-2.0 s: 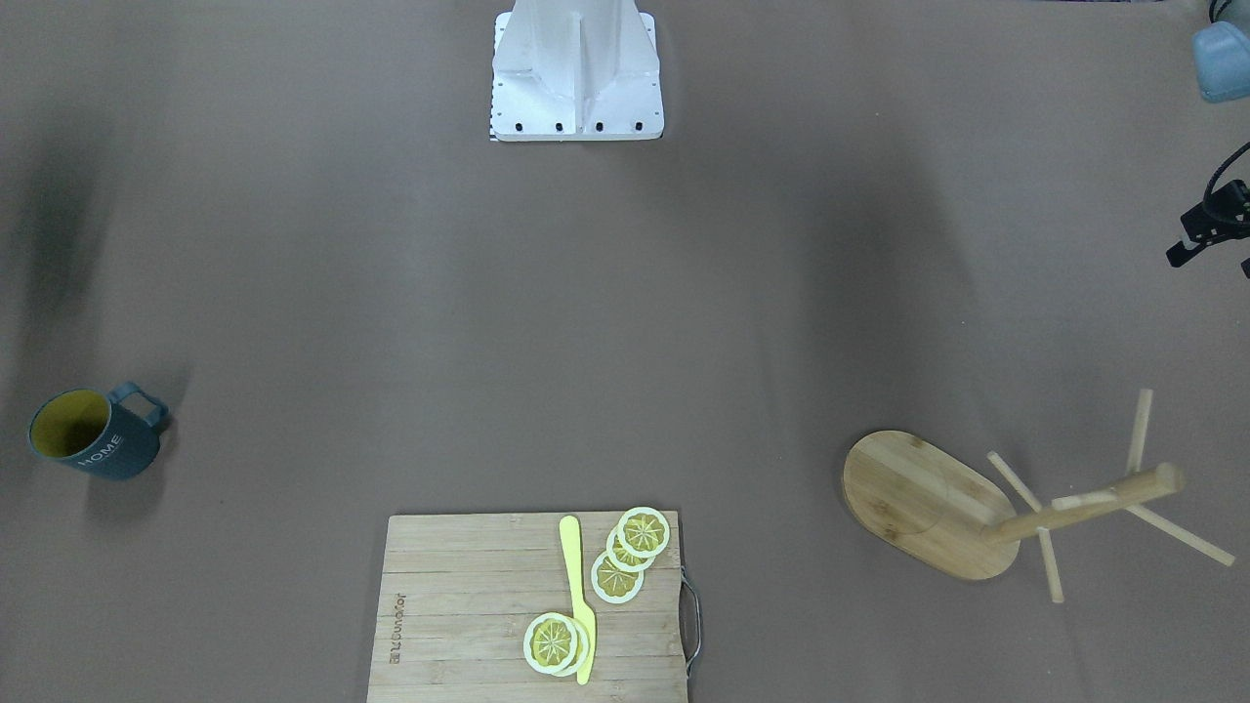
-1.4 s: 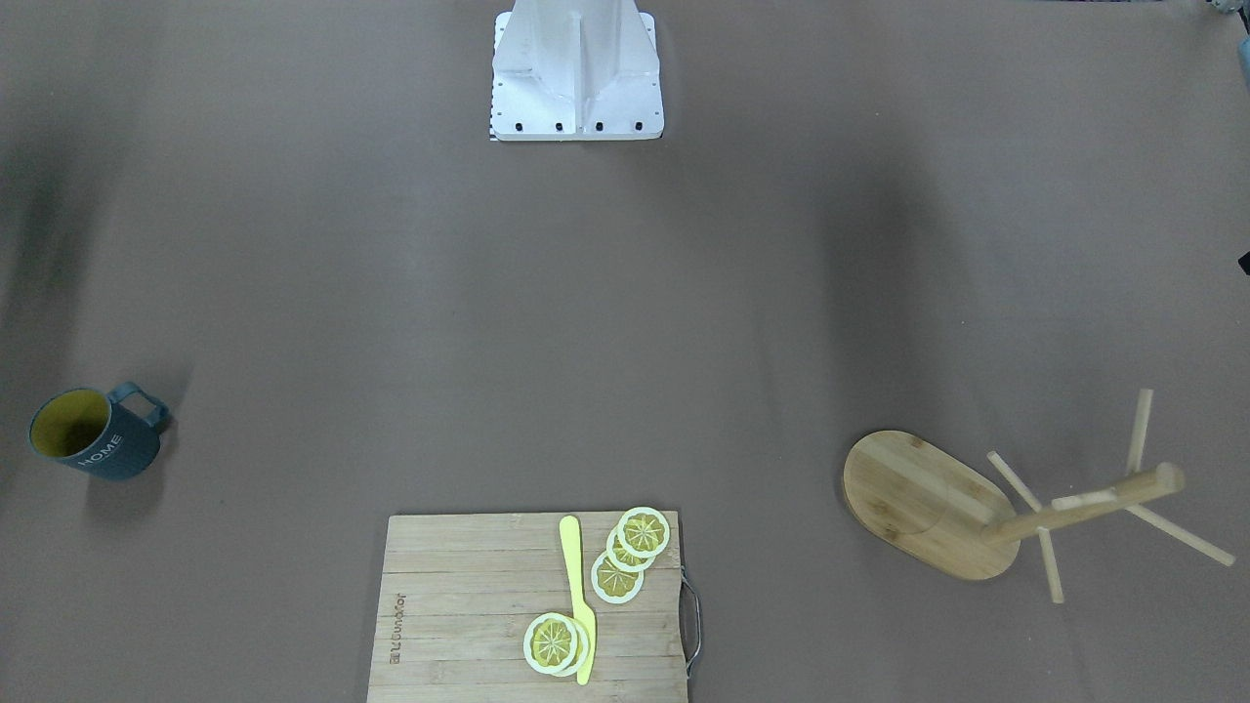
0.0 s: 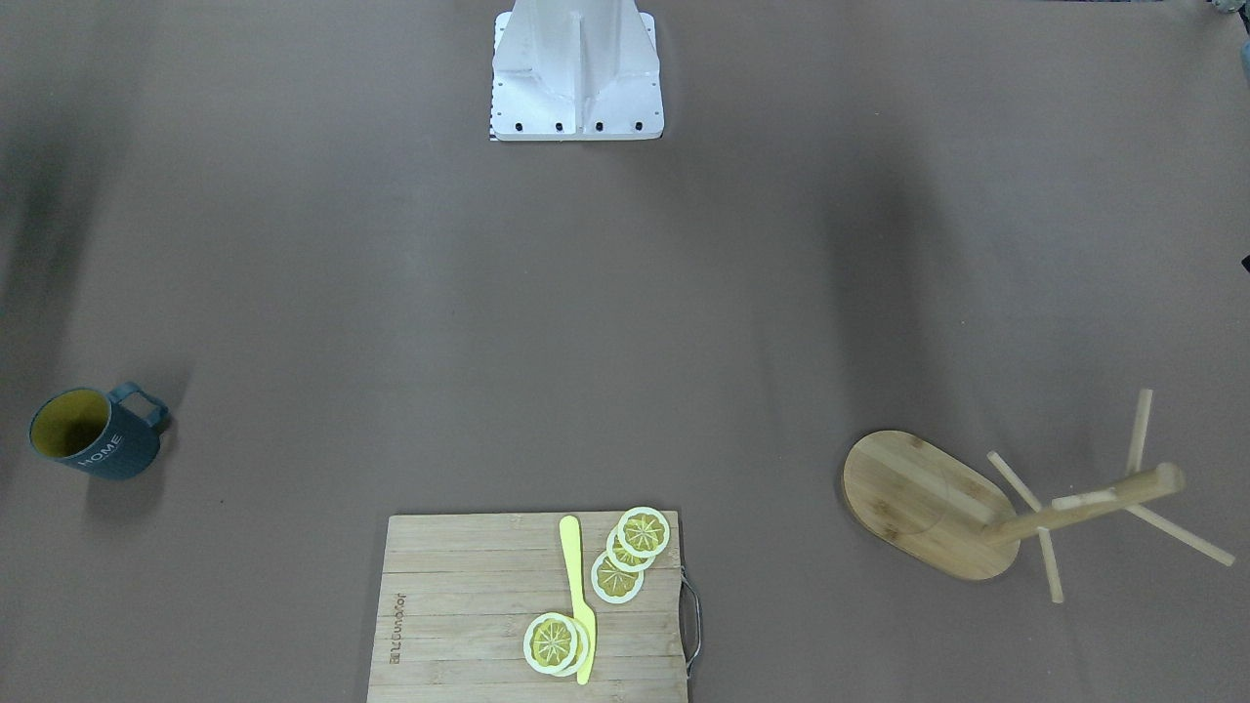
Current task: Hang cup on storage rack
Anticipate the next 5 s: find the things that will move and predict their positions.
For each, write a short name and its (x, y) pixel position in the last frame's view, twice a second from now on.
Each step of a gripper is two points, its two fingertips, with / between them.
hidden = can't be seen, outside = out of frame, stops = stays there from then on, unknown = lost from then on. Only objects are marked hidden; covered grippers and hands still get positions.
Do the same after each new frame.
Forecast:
blue mug with yellow interior: (98, 432) (98, 432) (98, 432) (98, 432) (103, 432) (107, 432) (186, 412) (389, 360) (530, 325) (585, 313) (615, 307)
robot's left gripper: outside/(1248, 270) outside/(1248, 269) outside/(1248, 270) outside/(1248, 269) outside/(1248, 269) outside/(1248, 269) outside/(1248, 268) outside/(1248, 268) outside/(1248, 269) outside/(1245, 269) outside/(1217, 271)
robot's right gripper: outside outside (43, 394)/outside (41, 407)/outside (67, 430)/outside (83, 435)/(32, 446) (115, 440)/(112, 441) (336, 370)/(333, 370) (525, 317)/(521, 317) (583, 294)/(573, 296) (591, 287)/(522, 302)

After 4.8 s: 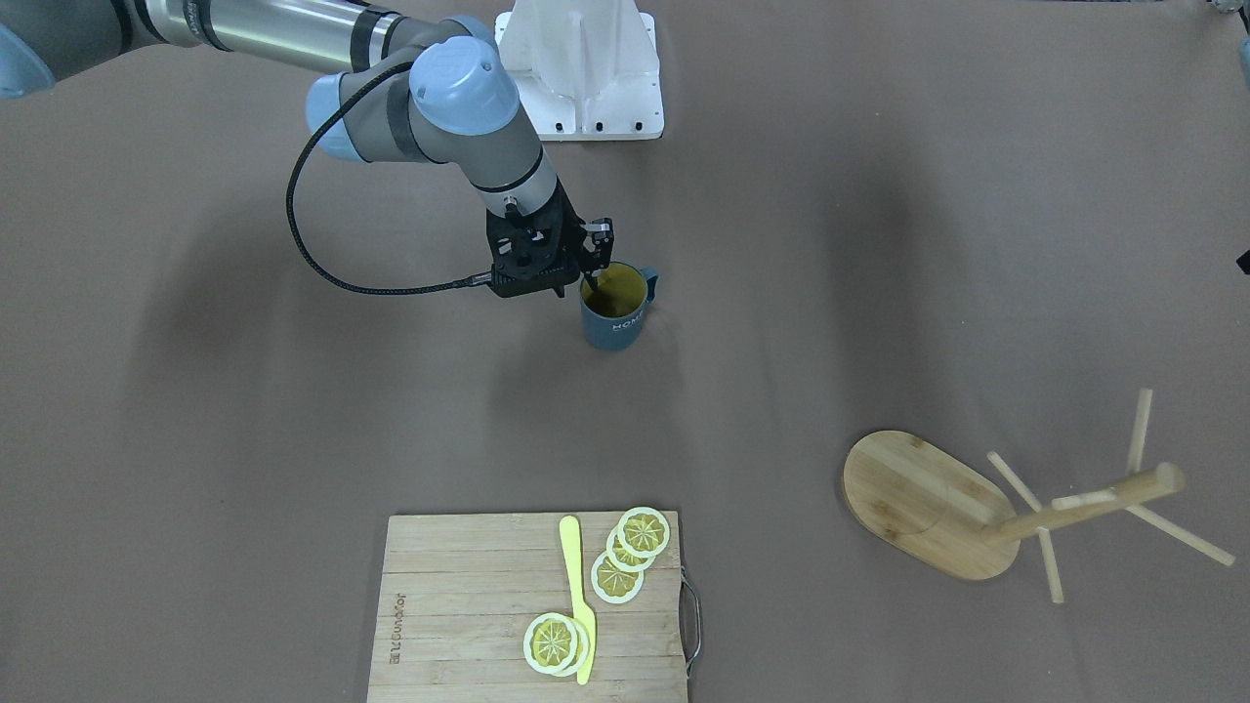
blue mug with yellow interior: (615, 307) (615, 307) (615, 307) (615, 307) (615, 307) (615, 307) (615, 307) (625, 311) (642, 320) (726, 369) (863, 448)
robot's left gripper: outside/(1238, 267) (1185, 305)/(1120, 279) (917, 306)/(870, 269) (723, 286)/(682, 240) (685, 285)/(648, 243) (679, 297)/(643, 257) (669, 308)/(635, 270) (652, 299)/(643, 289) (671, 309)/(659, 299) (774, 369)/(765, 362) (894, 441)/(899, 442)
robot's right gripper: (602, 288)/(560, 298) (488, 302)/(415, 319) (274, 347)/(199, 364) (195, 359)/(117, 374) (187, 368)/(108, 381) (189, 372)/(110, 385) (189, 371)/(110, 385) (193, 370)/(114, 383) (194, 372)/(115, 385) stops

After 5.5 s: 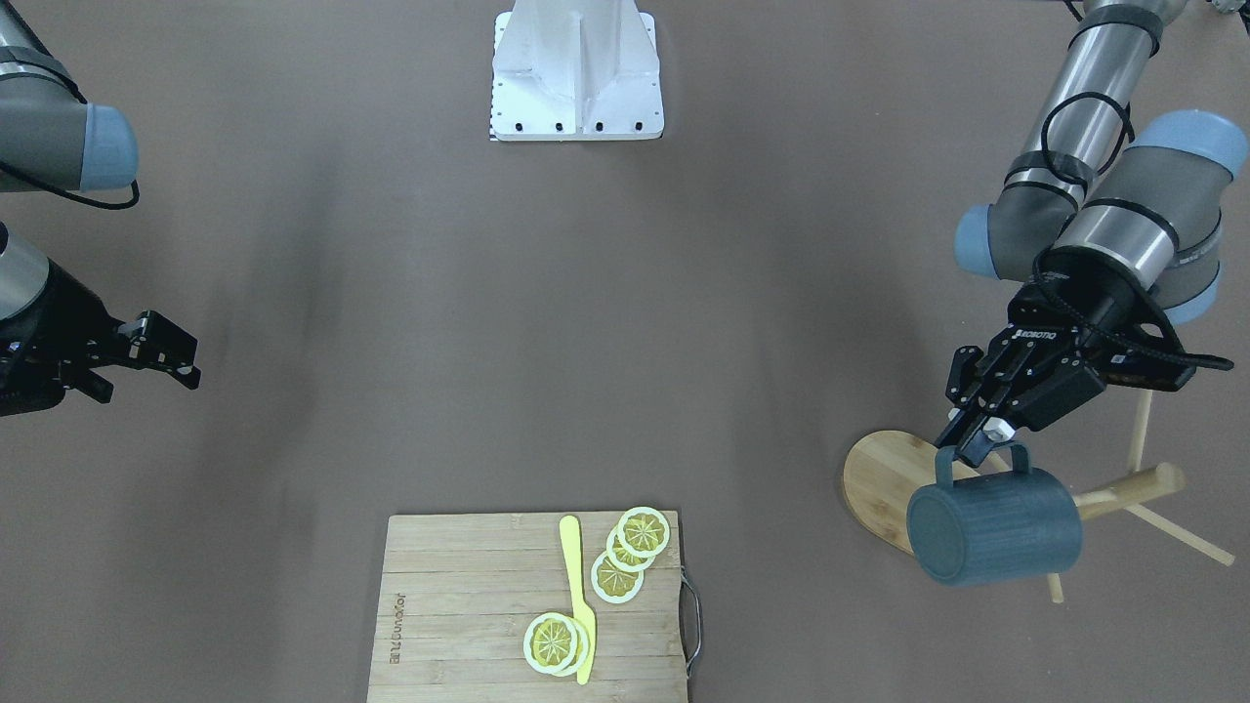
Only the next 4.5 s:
blue mug with yellow interior: (994, 523) (1025, 502) (1048, 504) (1063, 508) (1056, 512) stops
robot's left gripper: (947, 455)/(963, 461) (998, 436)/(1020, 444) (1027, 438)/(1051, 446) (1036, 441)/(1065, 451) (1042, 397)/(1140, 425) (1102, 333)/(1158, 329) outside outside outside outside/(1239, 277)
robot's right gripper: (195, 383)/(114, 395) (195, 384)/(113, 395) (197, 383)/(117, 395) (203, 382)/(122, 394) (209, 384)/(128, 396) (207, 386)/(126, 398) (159, 403)/(73, 412) outside outside outside

